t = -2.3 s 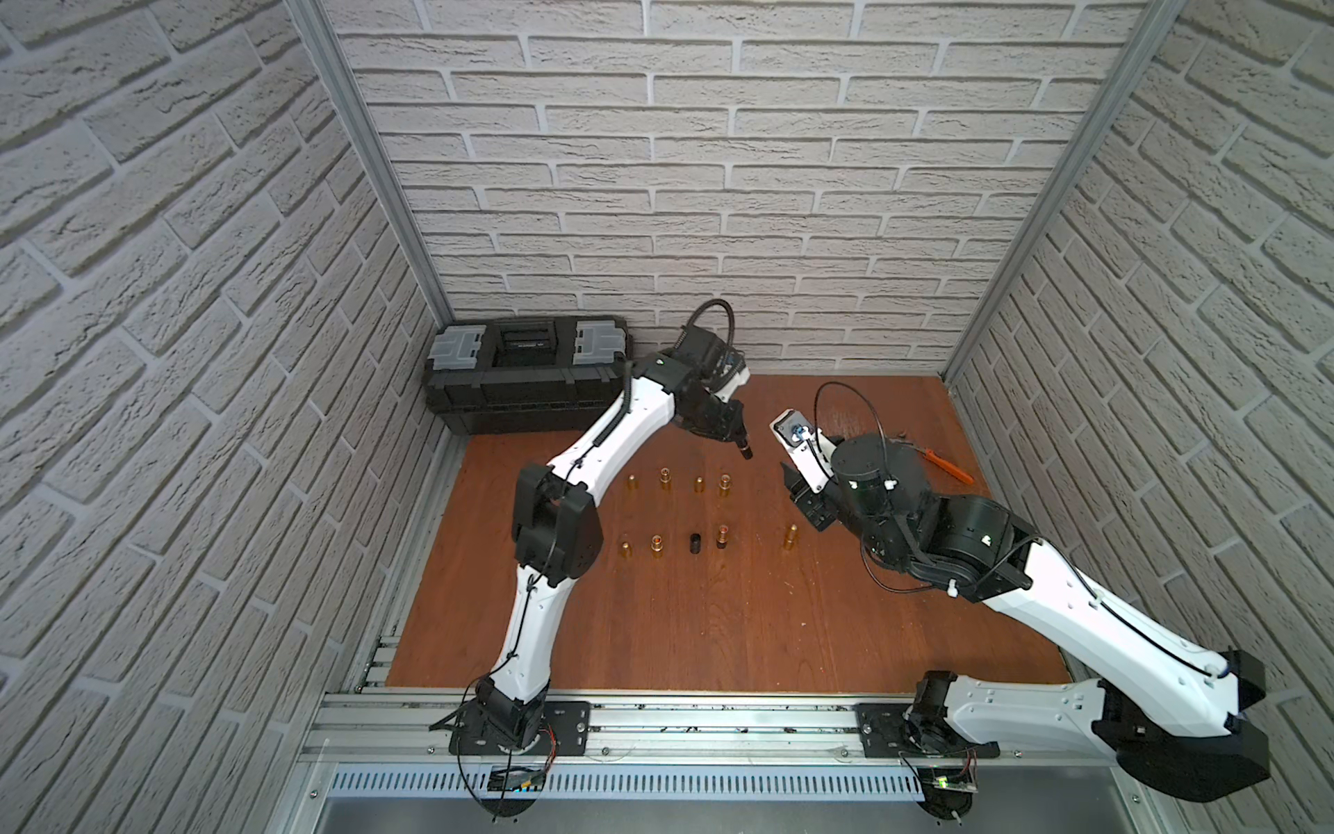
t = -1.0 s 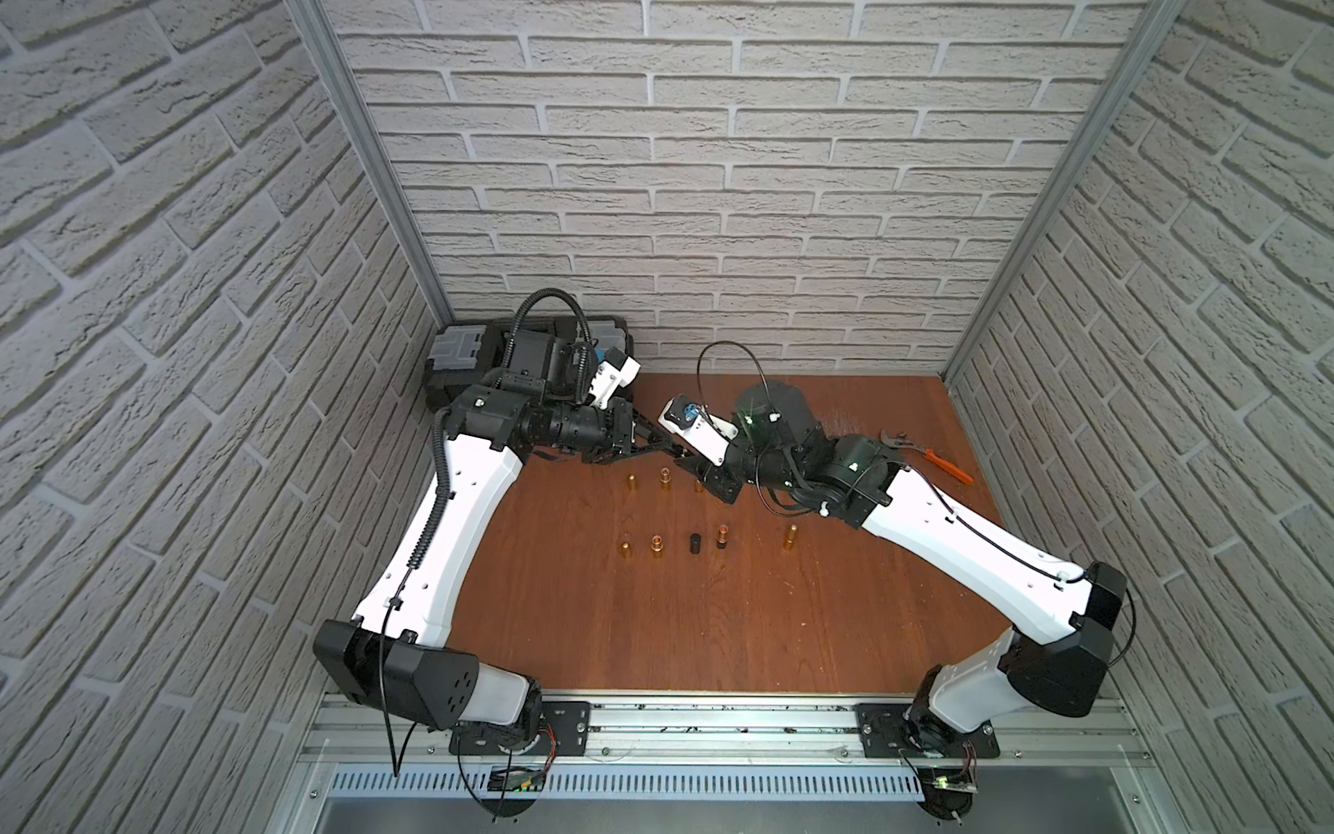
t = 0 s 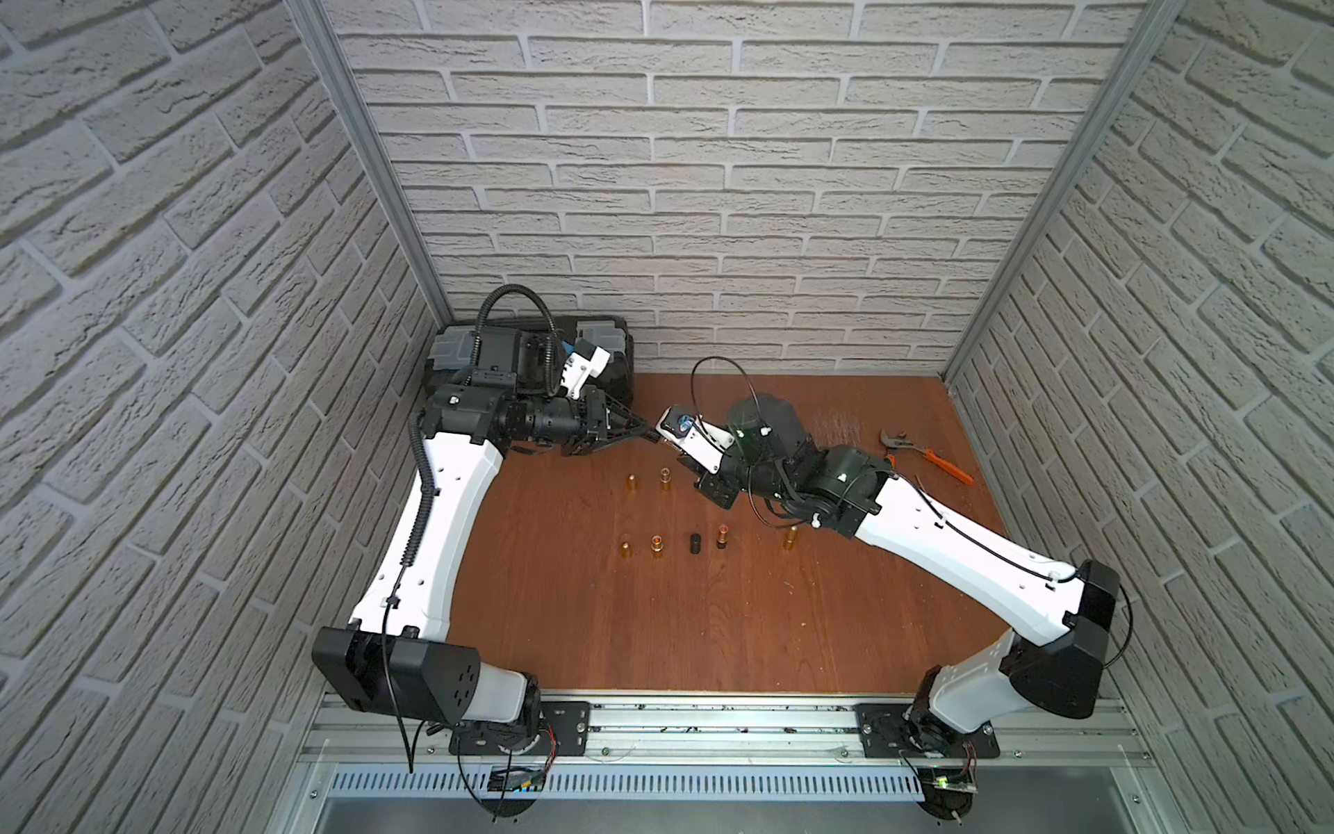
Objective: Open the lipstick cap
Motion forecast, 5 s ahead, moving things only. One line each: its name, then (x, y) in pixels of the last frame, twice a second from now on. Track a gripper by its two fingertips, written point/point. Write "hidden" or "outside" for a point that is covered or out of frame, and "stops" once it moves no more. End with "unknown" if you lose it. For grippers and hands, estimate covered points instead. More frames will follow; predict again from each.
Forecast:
black lipstick cap: (646, 434) (654, 434) hidden hidden hidden hidden (763, 484) hidden hidden hidden hidden
lipstick with black base: hidden hidden (790, 430) (792, 443) (788, 456) (786, 461) (776, 456) (729, 460) (694, 458) (684, 455) (680, 454)
robot's left gripper: (642, 431)/(647, 427) (648, 431)/(655, 428) (749, 448)/(758, 451) (763, 472)/(771, 477) (765, 478)/(772, 483) (761, 480)/(774, 489) (758, 452)/(779, 461) (663, 410)/(683, 402) (666, 439)/(685, 430) (672, 449)/(690, 442) (677, 463)/(690, 459)
robot's right gripper: (684, 456)/(690, 446) (723, 450)/(729, 441) (795, 448)/(805, 438) (802, 462)/(811, 453) (797, 464)/(806, 454) (795, 466)/(804, 456) (792, 467)/(801, 458) (736, 477)/(743, 468) (698, 470)/(704, 461) stops

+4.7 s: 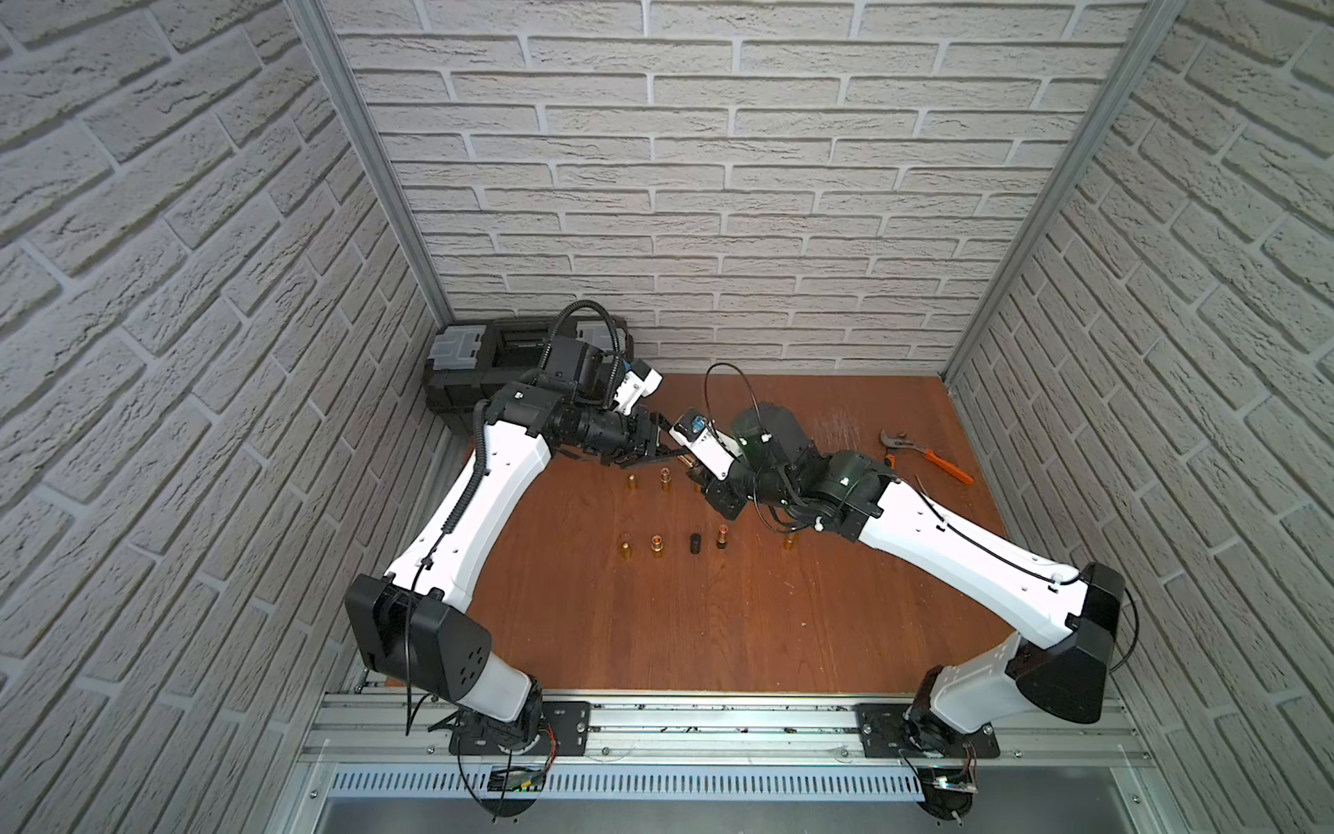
robot's left gripper: (674, 456)/(691, 450) (677, 462)/(688, 459) (679, 461)/(686, 458) (682, 456)/(687, 454) (675, 448)/(680, 446) (730, 431)/(737, 432) (797, 449)/(804, 453) (799, 470)/(805, 474) (796, 478)/(802, 482) (794, 482)/(801, 488) (786, 478)/(803, 492)
robot's right gripper: (691, 473)/(698, 464) (688, 470)/(695, 462) (688, 471)/(694, 462) (688, 468)/(695, 459) (693, 466)/(704, 450) (770, 439)/(788, 424) (848, 436)/(873, 421) (839, 448)/(862, 432) stops

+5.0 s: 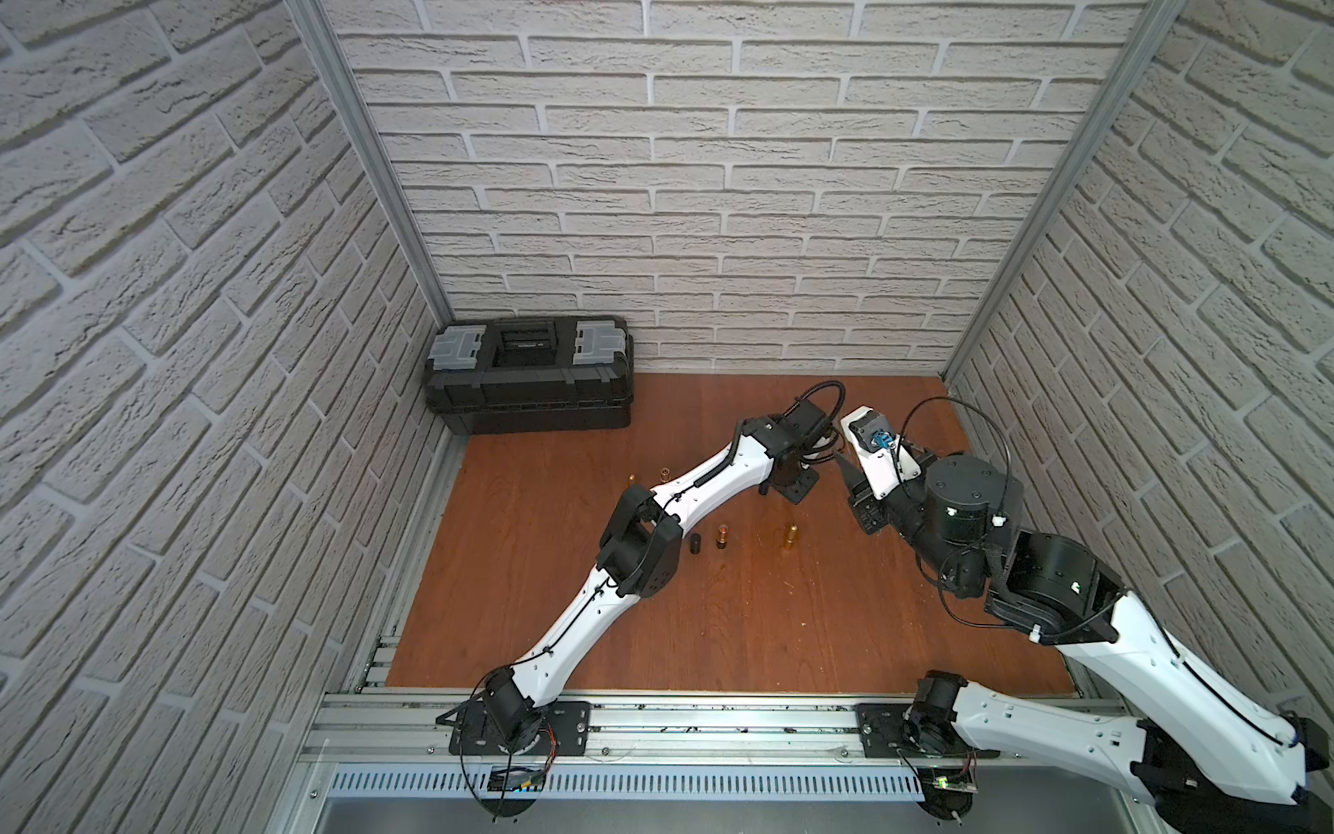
gold lipstick cap: (790, 534) (790, 534) (790, 534) hidden hidden hidden (736, 455) (690, 471) (677, 465) (671, 459) (648, 444)
lipstick with gold base: (790, 538) (790, 538) (790, 538) hidden hidden (790, 538) (738, 459) (698, 477) (686, 471) (689, 469) (700, 469)
robot's left gripper: (785, 477)/(803, 491) (783, 499)/(802, 513) (787, 524)/(805, 539) (786, 530)/(803, 545) (788, 529)/(801, 540) (792, 529)/(799, 535) (730, 449)/(738, 450) (678, 464)/(684, 462) (670, 461)/(676, 459) (667, 457)/(673, 454) (645, 443)/(650, 440)
robot's right gripper: (835, 453)/(859, 437) (840, 447)/(865, 433) (834, 447)/(858, 433) (832, 448)/(856, 433) (831, 448)/(855, 433) (831, 448)/(855, 434) (792, 472)/(812, 454) (707, 476)/(720, 455) (686, 484)/(693, 470) (688, 476)/(693, 468) (718, 480)/(724, 472)

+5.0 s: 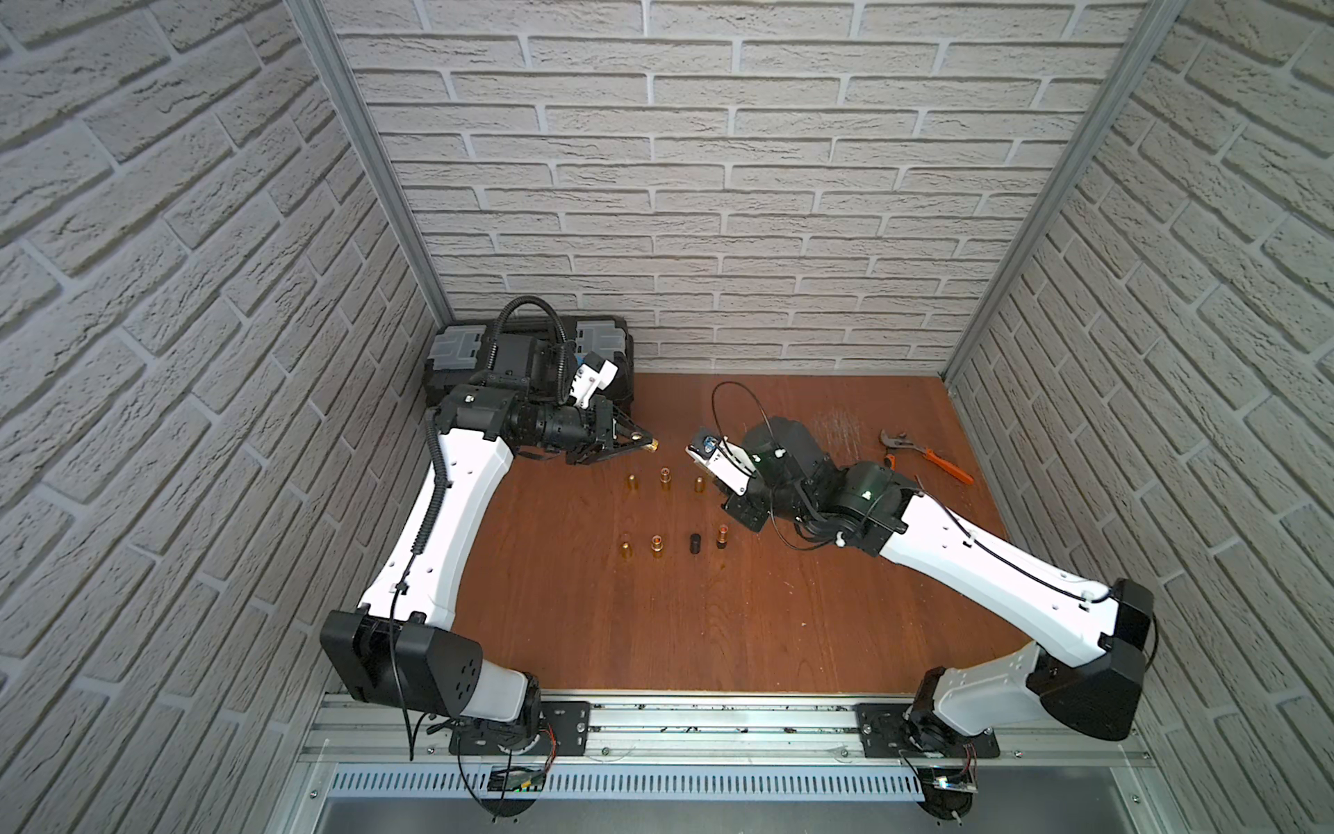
gold lipstick cap: (648, 444) hidden hidden hidden hidden (761, 536) stops
lipstick with gold base: (700, 469) (776, 447) (804, 460) (797, 469) (791, 467) (786, 465) (719, 462) (681, 454) (673, 452) stops
robot's left gripper: (645, 443)/(650, 440) (735, 482)/(743, 484) (780, 530)/(787, 536) (760, 538)/(767, 543) (754, 531)/(768, 542) (751, 477)/(773, 486) (657, 430)/(681, 420) (670, 449)/(687, 440) (676, 453)/(688, 447) (678, 455)/(684, 452) (676, 458)/(681, 455)
robot's right gripper: (718, 480)/(724, 472) (793, 459)/(800, 450) (813, 478)/(820, 469) (805, 480)/(812, 471) (797, 481)/(804, 472) (793, 475)/(800, 467) (730, 477)/(736, 468) (691, 468)/(696, 460) stops

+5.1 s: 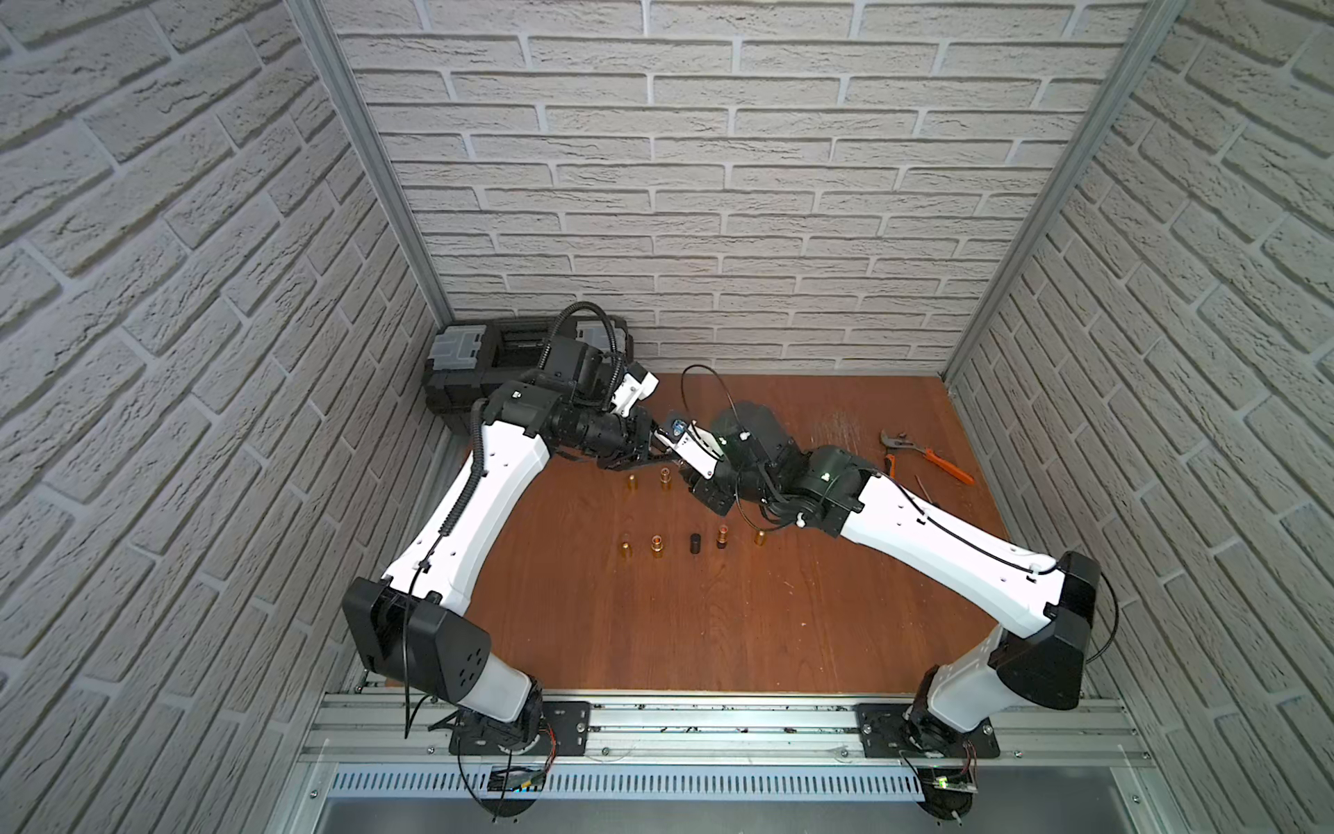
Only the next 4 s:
lipstick with gold base: (667, 450) hidden hidden hidden hidden hidden (796, 530) stops
robot's left gripper: (674, 457)/(680, 454) (708, 463)/(715, 464) (786, 506)/(793, 510) (799, 522)/(805, 527) (797, 524)/(805, 531) (786, 507)/(809, 526) (671, 427)/(721, 439) (503, 498)/(554, 487) (506, 493)/(554, 488)
robot's right gripper: (685, 470)/(697, 451) (754, 437)/(773, 417) (813, 450)/(837, 431) (816, 456)/(840, 437) (815, 456)/(838, 437) (802, 464)/(862, 422) (799, 458)/(860, 426) (832, 478)/(889, 467) (845, 475)/(896, 470)

